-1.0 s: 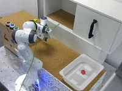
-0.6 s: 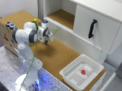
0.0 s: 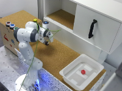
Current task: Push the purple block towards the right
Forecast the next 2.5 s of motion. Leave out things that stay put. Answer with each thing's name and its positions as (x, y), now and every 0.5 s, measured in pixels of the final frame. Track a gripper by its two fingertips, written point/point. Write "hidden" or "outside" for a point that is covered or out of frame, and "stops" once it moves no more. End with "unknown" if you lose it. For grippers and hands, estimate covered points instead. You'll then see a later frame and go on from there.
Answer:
gripper: (49, 41)/(47, 40) (50, 40)/(46, 36) (48, 38)/(43, 35) (48, 39)/(42, 36) (46, 39)/(44, 37) (47, 40)/(47, 40)

